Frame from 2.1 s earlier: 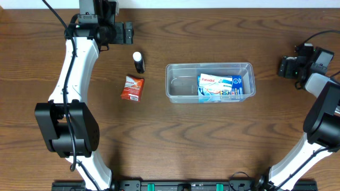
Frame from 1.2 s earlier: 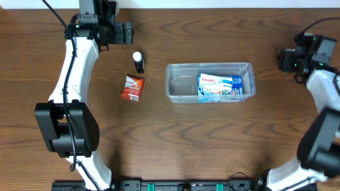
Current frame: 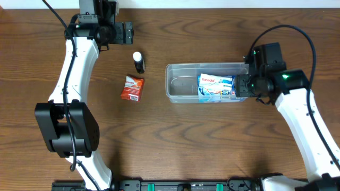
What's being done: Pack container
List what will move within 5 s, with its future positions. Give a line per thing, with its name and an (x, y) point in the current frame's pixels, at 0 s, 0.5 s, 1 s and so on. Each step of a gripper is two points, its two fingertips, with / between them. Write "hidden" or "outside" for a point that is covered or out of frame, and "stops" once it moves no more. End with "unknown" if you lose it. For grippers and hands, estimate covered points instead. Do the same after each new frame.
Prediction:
small dark green box with white ring logo: hidden hidden hidden hidden hidden hidden hidden hidden (239, 85) (230, 86) (233, 84)
robot's right gripper: (236, 87)/(252, 86) (235, 91)/(250, 91) (236, 87)/(252, 87) (234, 84)/(253, 83) (234, 83)/(253, 82) (234, 77)/(249, 74) (232, 79)/(243, 76) (238, 78)/(241, 77) (240, 80)/(243, 80) (228, 82)/(230, 81) (227, 79)/(229, 78)

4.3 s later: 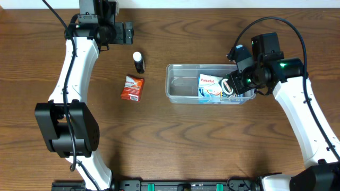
small dark green box with white ring logo: (229, 86) (232, 85) (234, 83) (233, 86) (234, 85) (236, 83) hidden hidden hidden (238, 84) (238, 84)
robot's right gripper: (230, 82)/(232, 81) (229, 80)/(231, 79) (233, 80)/(235, 80) (236, 83)/(239, 83) (230, 79)/(244, 78) (230, 80)/(233, 79) (229, 78)/(229, 78) (228, 79)/(228, 79) (233, 79)/(233, 79) (227, 73)/(227, 73) (228, 60)/(250, 58)

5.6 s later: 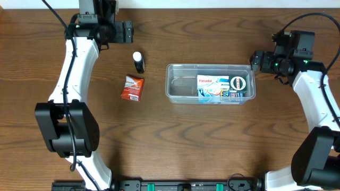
robot's left gripper: (107, 26)/(132, 29) (109, 38)/(133, 40) (120, 42)/(146, 43) (118, 46)/(144, 44) (123, 56)/(144, 54) (130, 55)/(146, 54) (130, 56)/(145, 55) (131, 56)/(143, 55) (130, 57)/(145, 57) (133, 59)/(143, 59) (133, 59)/(143, 59)

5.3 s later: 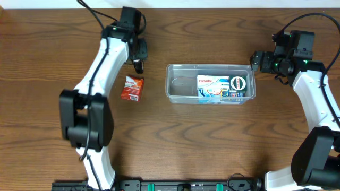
robot's left gripper: (131, 52)/(141, 51) (125, 46)/(142, 44) (128, 57)/(145, 56) (127, 62)/(144, 61) (121, 77)/(144, 79) (121, 78)/(144, 82) (119, 76)/(143, 80) (120, 74)/(146, 77) (120, 86)/(143, 90) (121, 85)/(144, 90) (123, 87)/(143, 92)

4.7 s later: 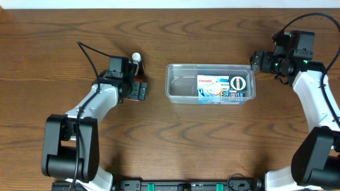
red Panadol box: (133, 89) (133, 88) (131, 88) (143, 81) (162, 75) hidden hidden hidden (187, 85) stops
robot's left gripper: (121, 85)/(144, 90) (125, 87)/(141, 90) (125, 91)/(139, 93) (135, 84)/(151, 86) (162, 71)/(180, 73) (168, 72)/(185, 73) (179, 77)/(195, 79) (180, 78)/(195, 80) (181, 78)/(195, 80) (181, 77)/(196, 79) (180, 82)/(195, 84)

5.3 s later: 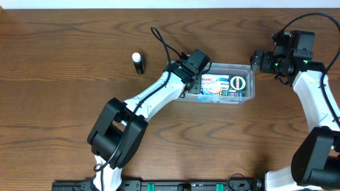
robot's left gripper: (183, 83)/(198, 85) (181, 82)/(200, 84) (181, 82)/(200, 84) (172, 72)/(190, 75) (125, 49)/(146, 47) (122, 48)/(143, 46) (127, 53)/(143, 51) (129, 53)/(145, 51) (129, 54)/(145, 52) (131, 56)/(143, 54) (133, 56)/(141, 55)

